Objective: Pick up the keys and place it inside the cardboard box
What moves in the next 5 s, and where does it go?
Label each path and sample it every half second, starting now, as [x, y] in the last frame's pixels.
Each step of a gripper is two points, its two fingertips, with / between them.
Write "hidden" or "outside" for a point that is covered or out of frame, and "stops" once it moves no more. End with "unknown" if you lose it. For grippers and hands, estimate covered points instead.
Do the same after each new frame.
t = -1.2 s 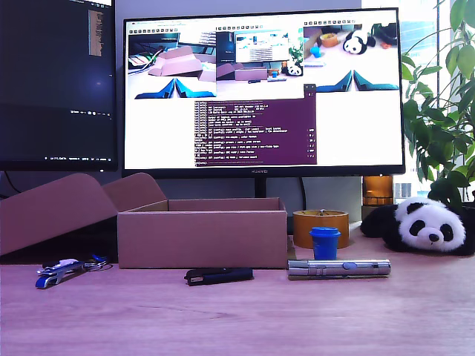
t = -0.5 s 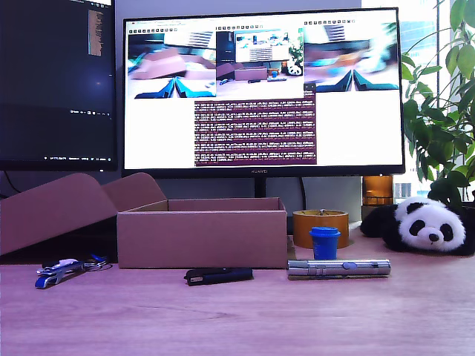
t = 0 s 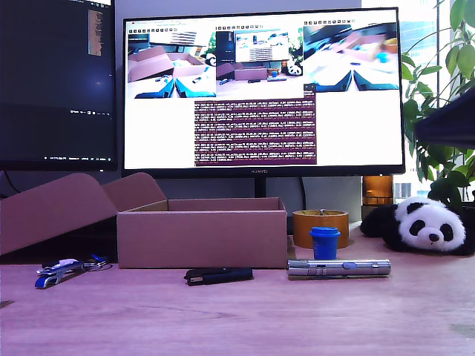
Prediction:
bunch of keys with blue keychain: [72, 271] [72, 271] [72, 271] [72, 271] [72, 271] [74, 270] [76, 270] [78, 269] [79, 268] [80, 268] [105, 212]
left gripper: outside outside outside [1, 228]/[33, 229] [20, 274]/[50, 276] [32, 273]/[61, 275] [44, 272]/[71, 273] [55, 271]/[79, 272] [59, 270]/[75, 271] [63, 269]/[71, 270] [81, 192]/[89, 193]
right gripper: [416, 137]/[414, 127] [415, 145]/[413, 134] [417, 148]/[415, 136] [419, 148]/[417, 138] [419, 149]/[417, 139] [421, 150]/[419, 140] [424, 151]/[421, 141] [425, 151]/[423, 142] stops

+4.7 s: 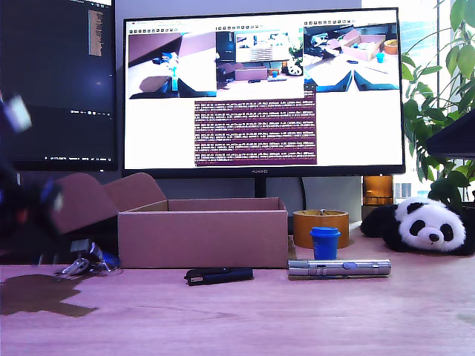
bunch of keys with blue keychain: [83, 260] [119, 180] [153, 133] [173, 133] hidden hidden hidden hidden hidden hidden hidden
left gripper: [58, 250]/[66, 251] [97, 154]/[105, 155] [135, 96]/[143, 96] [167, 117]/[174, 118] [188, 173]/[196, 175] [210, 229]/[217, 231] [207, 200]/[213, 202] [203, 170]/[210, 172] [193, 143]/[199, 146] [134, 132]/[138, 134] [15, 131]/[19, 132]

